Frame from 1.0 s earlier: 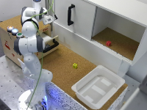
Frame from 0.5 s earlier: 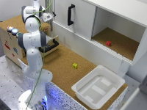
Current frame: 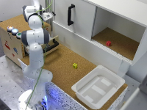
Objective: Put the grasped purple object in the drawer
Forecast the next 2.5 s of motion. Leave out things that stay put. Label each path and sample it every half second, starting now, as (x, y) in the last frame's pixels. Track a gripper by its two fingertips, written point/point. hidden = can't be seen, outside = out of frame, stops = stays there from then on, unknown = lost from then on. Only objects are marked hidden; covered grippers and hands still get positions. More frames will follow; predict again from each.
gripper: (43, 22)/(37, 25) (42, 23)/(37, 25) (44, 23)/(41, 24) (49, 25)/(47, 26) (50, 30)/(48, 31) (50, 35)/(48, 36)

